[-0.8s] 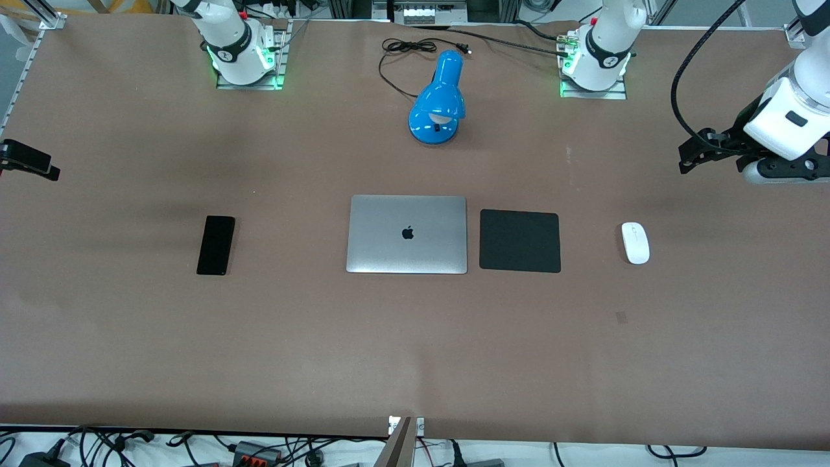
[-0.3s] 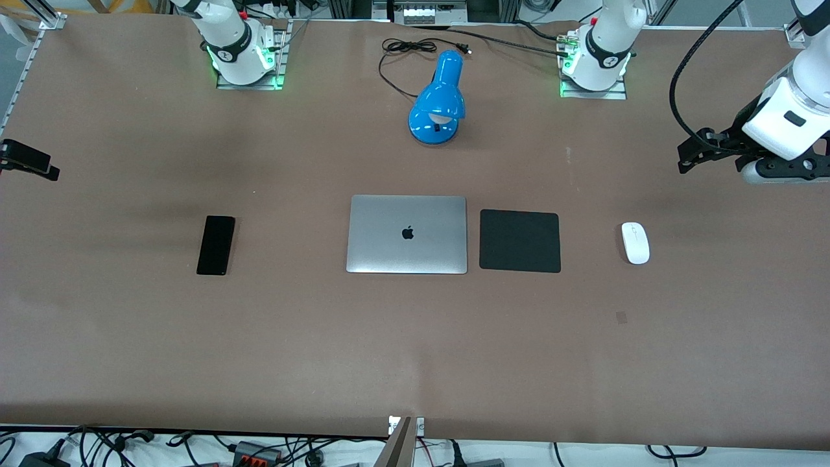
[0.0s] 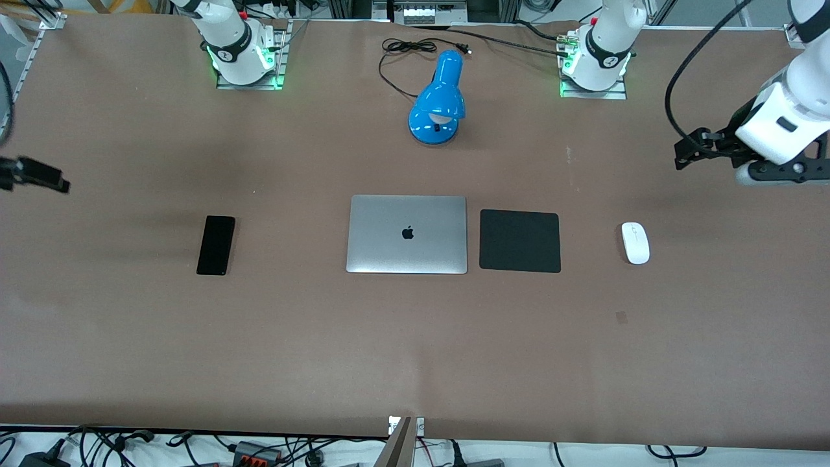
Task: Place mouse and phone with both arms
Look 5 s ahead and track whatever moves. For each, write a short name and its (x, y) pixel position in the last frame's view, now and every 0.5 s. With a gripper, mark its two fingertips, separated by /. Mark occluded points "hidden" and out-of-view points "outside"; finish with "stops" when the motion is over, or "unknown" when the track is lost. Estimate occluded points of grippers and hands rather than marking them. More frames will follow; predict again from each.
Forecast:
black phone: (217, 245) (217, 245) (217, 245) (217, 245) (217, 245) (217, 245) (224, 249) (254, 249) (295, 246) (301, 245) (305, 246)
white computer mouse: (635, 243) (635, 243) (635, 243) (635, 243) (635, 243) (635, 243) (629, 244) (586, 244) (526, 241) stops
robot's left gripper: (679, 166)/(731, 164) (668, 177)/(716, 174) (662, 229)/(703, 226) (631, 248)/(665, 248) (620, 247)/(653, 249) (625, 245)/(647, 246) (628, 250)/(652, 252) (551, 238)/(576, 240) (516, 242)/(538, 244) (514, 239)/(537, 241) (531, 240)/(568, 242)
robot's right gripper: (15, 184)/(65, 187) (122, 241)/(161, 241) (181, 250)/(215, 253) (195, 244)/(227, 249) (197, 243)/(229, 247) (199, 242)/(230, 247) (203, 245)/(229, 249) (256, 253)/(282, 256) (283, 246)/(309, 247) (287, 245)/(314, 246) (251, 280)/(283, 292)

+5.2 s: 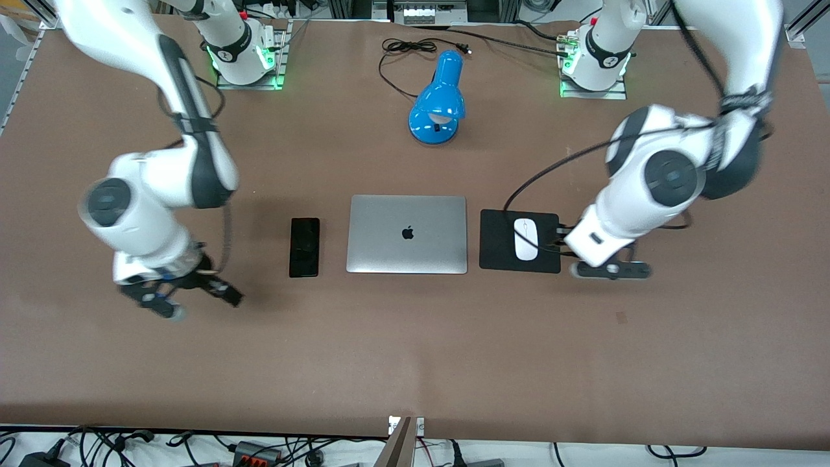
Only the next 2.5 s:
robot's left gripper: (558, 245)/(600, 246) (645, 239)/(696, 236) (666, 193)/(716, 189) (676, 172)/(728, 172) (691, 169)/(743, 171) (686, 168)/(738, 171)
robot's right gripper: (203, 285)/(233, 302) (142, 250)/(178, 266) (37, 180)/(78, 193) (41, 172)/(87, 184) stops

